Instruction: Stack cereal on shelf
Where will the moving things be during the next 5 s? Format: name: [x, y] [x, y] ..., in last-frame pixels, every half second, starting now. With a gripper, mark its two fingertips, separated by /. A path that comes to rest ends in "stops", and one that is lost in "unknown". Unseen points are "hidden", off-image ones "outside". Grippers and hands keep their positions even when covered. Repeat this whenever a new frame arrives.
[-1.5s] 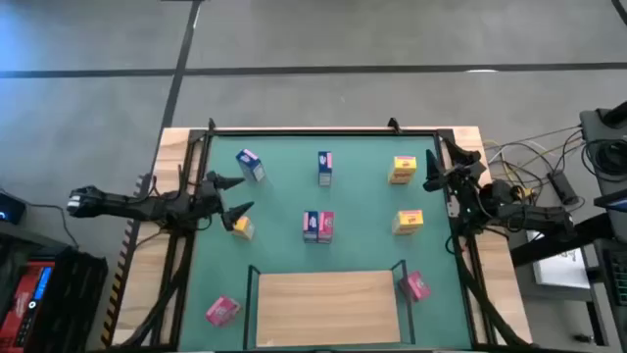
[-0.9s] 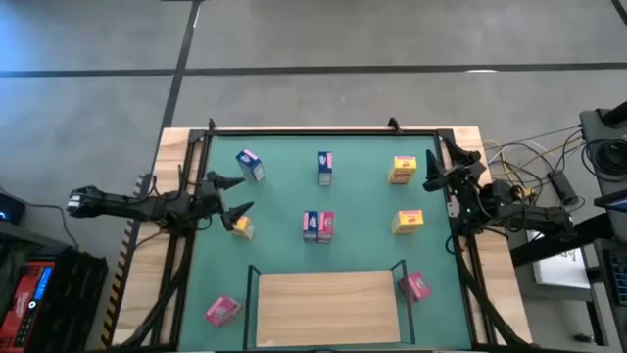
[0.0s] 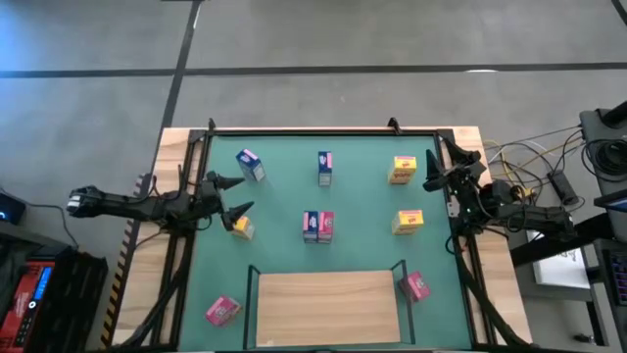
robot's right gripper: [424, 150]/[442, 138] [424, 150]/[442, 138] [424, 150]/[442, 138] [424, 150]/[442, 138] [425, 150]/[435, 142] [405, 171]/[413, 158] [403, 174]/[411, 161] [403, 172]/[413, 160] [403, 172]/[413, 158] [405, 170]/[418, 153] [408, 166]/[427, 159]

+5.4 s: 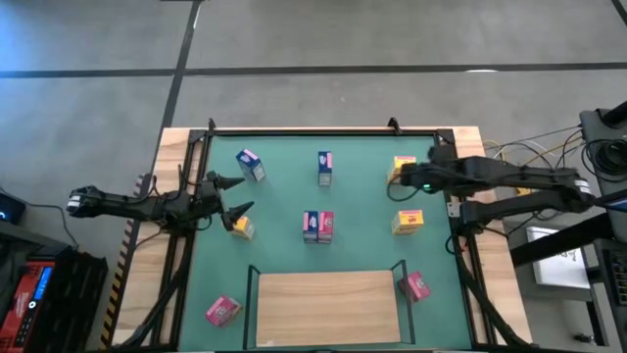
yellow cereal box: [402, 170] [402, 170] [402, 170] [402, 170] [402, 170] [402, 170] [392, 180] [383, 191] hidden hidden hidden
robot's right gripper: [405, 166]/[427, 165] [403, 169]/[426, 170] [396, 164]/[421, 165] [389, 164]/[414, 163] [386, 163]/[410, 163] [386, 163]/[409, 162] [386, 163]/[402, 163] [372, 180]/[388, 176] [365, 214]/[380, 204] [364, 228]/[379, 220] [353, 241]/[371, 236]

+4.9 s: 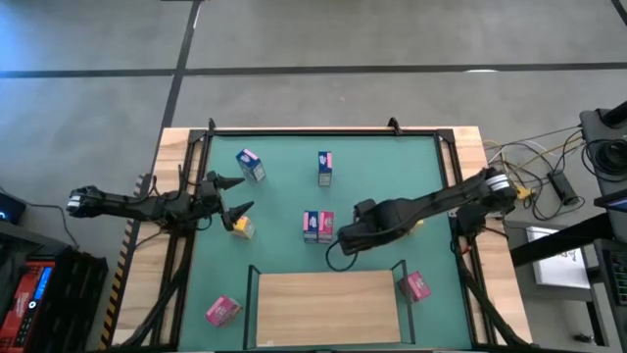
robot's right gripper: [355, 240]/[372, 234] [355, 257]/[374, 254] [359, 273]/[378, 270] [357, 279]/[376, 272] [354, 287]/[374, 280] [354, 301]/[375, 296] [362, 312]/[384, 311] [364, 318]/[386, 317] [367, 324]/[389, 323] [363, 324]/[392, 321] [358, 311]/[387, 308]

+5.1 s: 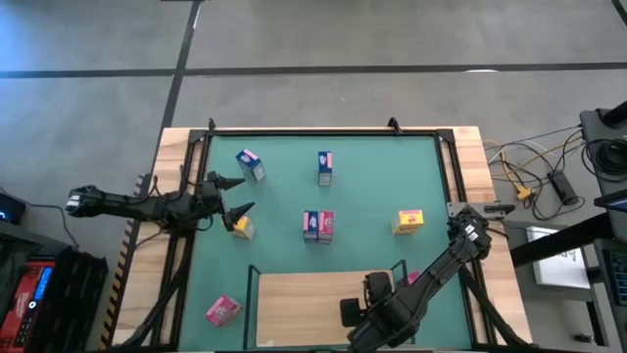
robot's right gripper: [357, 310]/[386, 307] [353, 301]/[382, 298] [351, 294]/[379, 286] [348, 304]/[374, 295] [352, 307]/[380, 302] [352, 302]/[381, 301] [344, 278]/[372, 274] [357, 232]/[384, 231] [386, 214]/[413, 218] [397, 208]/[424, 214] [394, 211]/[420, 215]

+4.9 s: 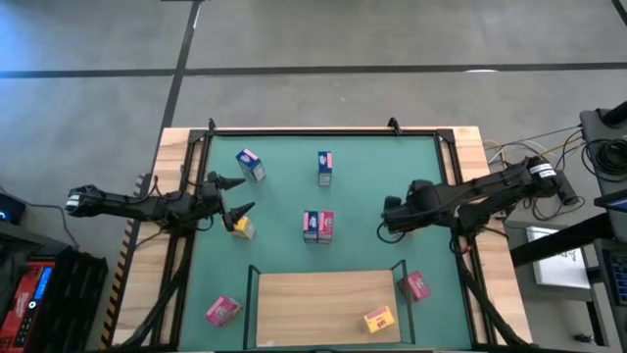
yellow cereal box: [408, 222] [408, 222] [408, 222] [408, 222] hidden [378, 231] hidden hidden hidden hidden hidden
robot's right gripper: [395, 210]/[421, 215] [392, 214]/[418, 216] [393, 215]/[415, 217] [385, 213]/[404, 215] [365, 216]/[386, 215] [361, 234]/[382, 232] [357, 261]/[379, 258] [358, 279]/[380, 277] [365, 295]/[388, 293] [365, 304]/[387, 301] [364, 305]/[387, 302]

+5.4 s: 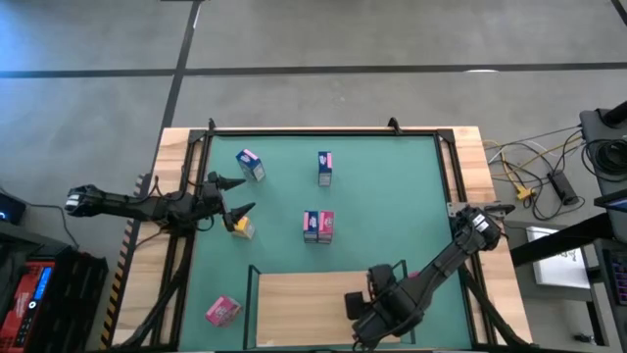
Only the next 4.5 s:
robot's right gripper: [361, 304]/[389, 300] [349, 275]/[378, 270] [325, 240]/[345, 221] [322, 235]/[331, 210] [319, 235]/[324, 209] [318, 232]/[326, 210] [315, 228]/[328, 215] [319, 242]/[338, 236] [326, 254]/[347, 251] [327, 261]/[348, 259]

